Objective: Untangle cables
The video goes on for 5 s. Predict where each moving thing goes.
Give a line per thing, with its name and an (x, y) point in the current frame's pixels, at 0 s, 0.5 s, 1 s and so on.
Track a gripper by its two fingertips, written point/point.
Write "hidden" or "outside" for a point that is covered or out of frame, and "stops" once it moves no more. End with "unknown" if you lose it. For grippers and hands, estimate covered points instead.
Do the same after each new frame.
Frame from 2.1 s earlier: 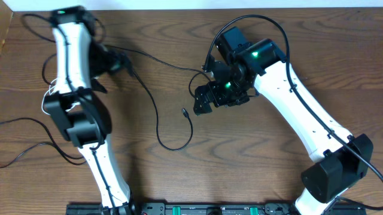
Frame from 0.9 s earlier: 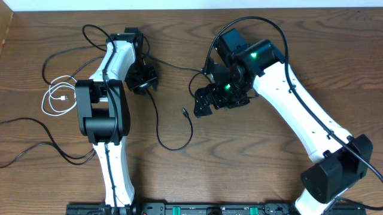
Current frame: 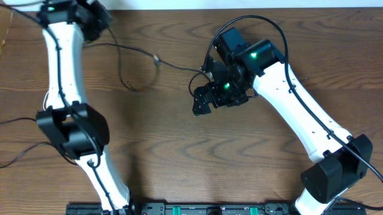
long black cable: (121, 57) (121, 58) (121, 58) (121, 58) (121, 58) (120, 55) (118, 48) (115, 41) (117, 45) stops
robot's left gripper: (104, 22)/(105, 22) (78, 63)/(98, 45) (142, 70)/(164, 59) (177, 88)/(200, 83) (190, 97)/(211, 95) (184, 103)/(201, 97) (191, 93)/(192, 92) (118, 11)/(133, 3) (96, 65)/(119, 51) (102, 78)/(124, 66) (119, 87)/(131, 80)
robot's right gripper: (194, 111)/(221, 104) (194, 111)/(220, 104) (194, 110)/(220, 103) (226, 96)/(253, 98) (236, 96)/(264, 98) (237, 100)/(266, 101) (237, 100)/(266, 101) (237, 98)/(266, 99) (236, 95)/(265, 96) (232, 97)/(260, 97) (226, 101)/(254, 99)

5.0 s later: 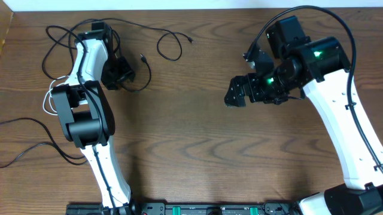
long black cable: (117, 45) (118, 46) (118, 41) (118, 41) (118, 41) (118, 41) (118, 41) (118, 41) (118, 39) stops
robot's left gripper: (119, 87)/(131, 80) (127, 83)/(128, 82) (99, 51)/(115, 32) (67, 65)/(86, 47) (21, 73)/(41, 53) (36, 81)/(53, 65) (44, 78)/(50, 72) (46, 80)/(52, 74) (50, 67)/(51, 66) (31, 61)/(46, 40) (32, 70)/(51, 48)
robot's right gripper: (226, 101)/(254, 99) (225, 101)/(254, 99) (225, 101)/(254, 99) (225, 100)/(254, 98) (225, 94)/(255, 93) (225, 93)/(255, 93) (225, 92)/(255, 91) (225, 92)/(255, 91) (225, 92)/(255, 91) (225, 92)/(255, 92) (230, 104)/(260, 105)

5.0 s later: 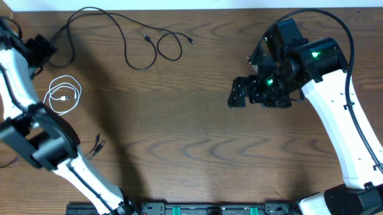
robot's left gripper: (32, 70)/(51, 48) (58, 68)/(79, 42) (104, 89)/(138, 77) (106, 147)/(143, 147) (102, 160)/(141, 163) stops
robot's right gripper: (230, 104)/(260, 105) (244, 123)/(276, 120) (283, 160)/(320, 146) (303, 180)/(343, 163) (303, 179)/(343, 163) (303, 179)/(343, 163) (311, 168)/(355, 161) (320, 162)/(369, 158) (301, 153)/(344, 143) (277, 143)/(312, 127) (272, 134)/(305, 118)

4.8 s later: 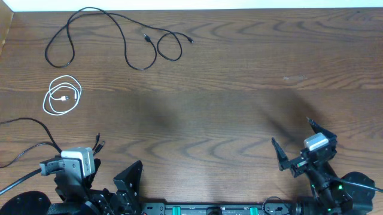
robot's left gripper: (102, 160)/(141, 163) (102, 160)/(141, 163) (102, 160)/(141, 163) (102, 160)/(141, 163) (102, 160)/(141, 163) (102, 160)/(141, 163) (102, 160)/(141, 163) (102, 160)/(141, 163) (102, 160)/(141, 163) (105, 160)/(142, 162) (111, 145)/(146, 150)
robot's right gripper: (273, 138)/(307, 121) (270, 130)/(303, 115) (273, 127)/(305, 116) (278, 124)/(311, 117) (286, 120)/(320, 119) stops

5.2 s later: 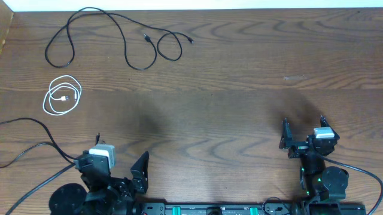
robot's left gripper: (113, 149)/(147, 154) (117, 140)/(150, 144) (119, 134)/(151, 139) (121, 122)/(153, 128) (124, 116)/(154, 122) (124, 119)/(154, 124) (118, 120)/(149, 122) (113, 121)/(143, 121) stops

